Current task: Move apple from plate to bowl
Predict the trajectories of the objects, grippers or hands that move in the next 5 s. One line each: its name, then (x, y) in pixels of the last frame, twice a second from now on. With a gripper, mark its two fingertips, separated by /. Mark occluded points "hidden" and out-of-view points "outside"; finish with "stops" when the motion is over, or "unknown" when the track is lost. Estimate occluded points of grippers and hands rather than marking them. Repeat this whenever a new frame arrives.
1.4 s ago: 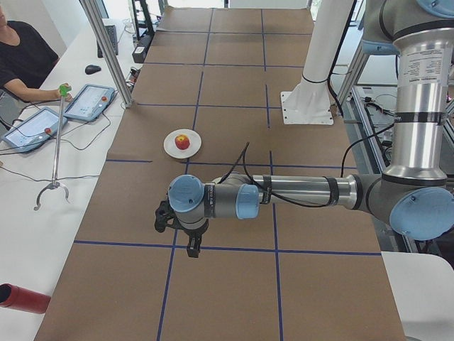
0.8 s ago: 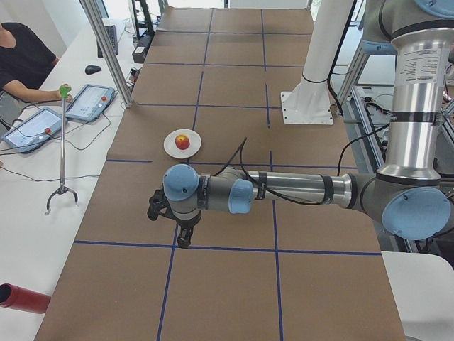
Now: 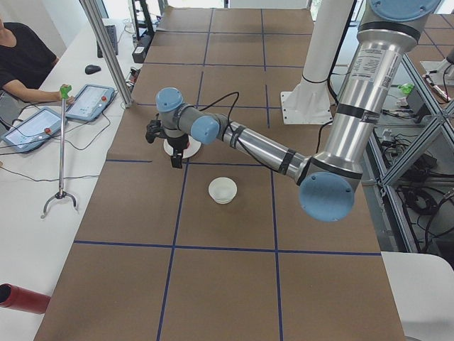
red apple: hidden hidden (182, 142) (182, 142) (182, 142) (181, 141) (179, 139) (184, 141) (199, 152) (208, 167) (216, 177)
robot's left gripper: (180, 168)/(185, 150) (191, 148)/(193, 132) (186, 147)/(188, 133) (179, 147)/(181, 133) (178, 149)/(180, 136) (181, 150)/(184, 137) (177, 148)/(179, 138) (181, 146)/(184, 135) (195, 162)/(198, 150) (205, 180)/(207, 167) (216, 185)/(218, 173)

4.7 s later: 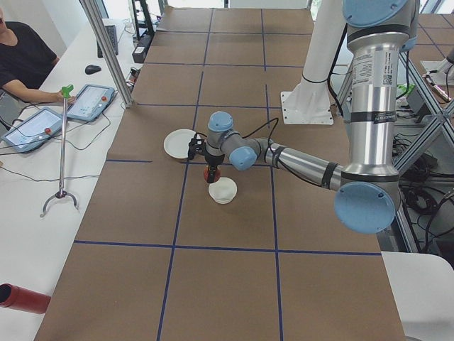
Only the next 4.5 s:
red apple: (212, 174) (219, 180) (224, 184) (224, 187) stops
robot's left gripper: (210, 182)/(212, 170) (219, 188)/(221, 175) (222, 192)/(223, 179) (222, 194)/(224, 178) (220, 185)/(222, 168) (203, 178)/(207, 159) (183, 203)/(193, 183) (201, 250)/(208, 224) (214, 260)/(219, 233) (214, 260)/(219, 233)

